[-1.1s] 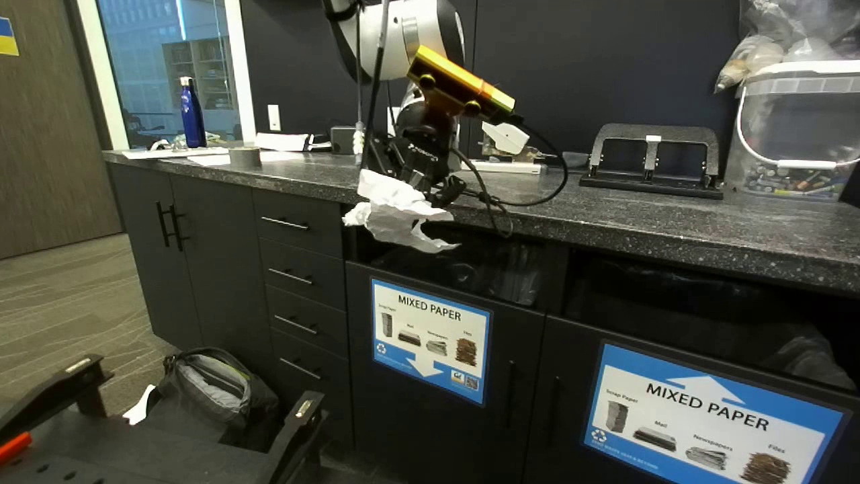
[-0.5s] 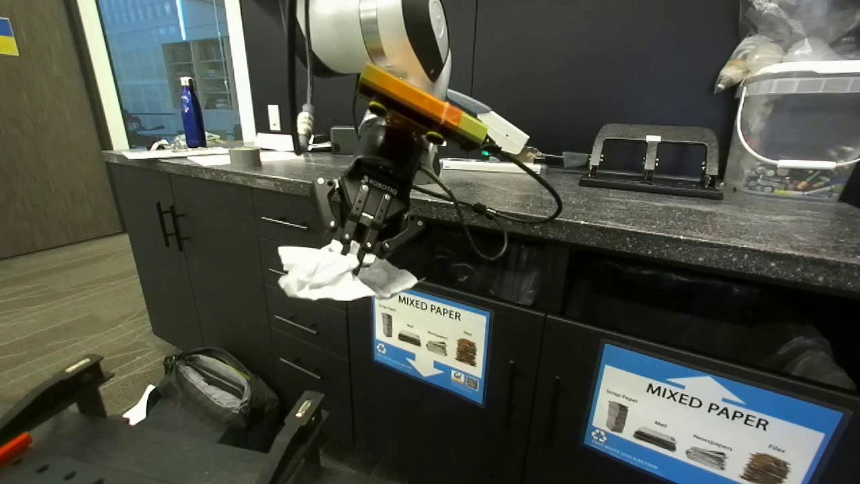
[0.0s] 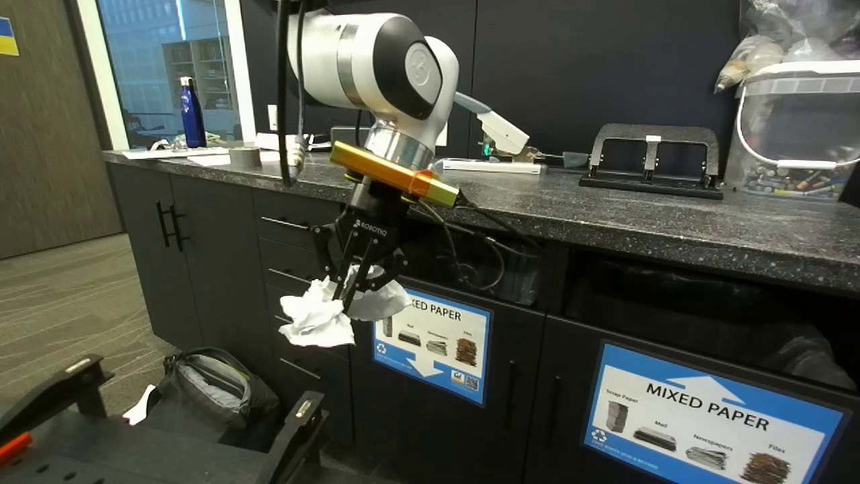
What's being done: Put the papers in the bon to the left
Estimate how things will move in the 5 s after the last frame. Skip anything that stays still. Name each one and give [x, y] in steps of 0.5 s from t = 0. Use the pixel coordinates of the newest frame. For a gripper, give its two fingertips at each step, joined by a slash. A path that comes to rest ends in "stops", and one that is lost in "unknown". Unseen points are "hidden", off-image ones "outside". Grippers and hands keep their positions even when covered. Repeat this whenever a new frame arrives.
crumpled white paper: [337, 309] [354, 280] [375, 265] [387, 231] [429, 188] [438, 212] [447, 237] [460, 255] [471, 256] [474, 258] hidden
gripper: [344, 315]/[336, 312] [354, 285]/[349, 282] [374, 266]/[369, 262] [387, 231]/[382, 228] [424, 193]/[419, 192] [392, 269]/[386, 267] [401, 264]/[396, 262] [451, 265]/[446, 264] [464, 256]/[459, 254] [463, 262]/[456, 259] [465, 272]/[438, 258]

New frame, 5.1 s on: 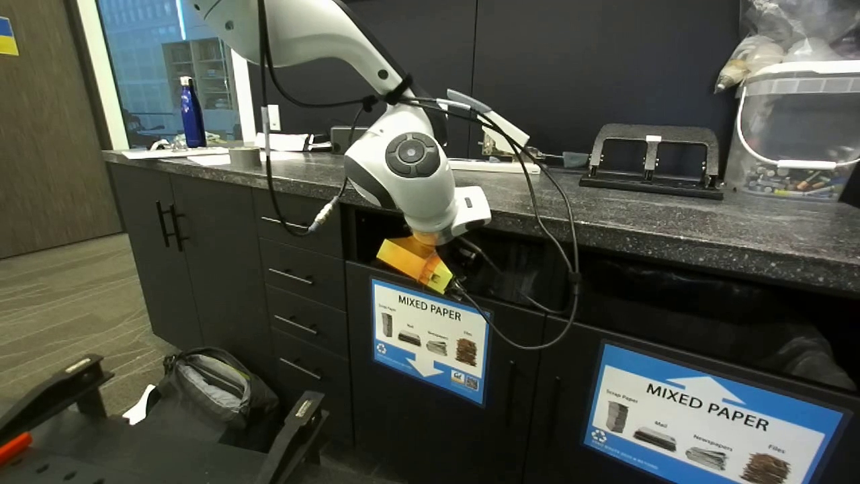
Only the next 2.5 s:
gripper: [465, 272]/[434, 256] [443, 293]/[405, 279] [433, 268]/[383, 266] [411, 312]/[344, 317] [438, 338]/[359, 345] [435, 258]/[356, 260]

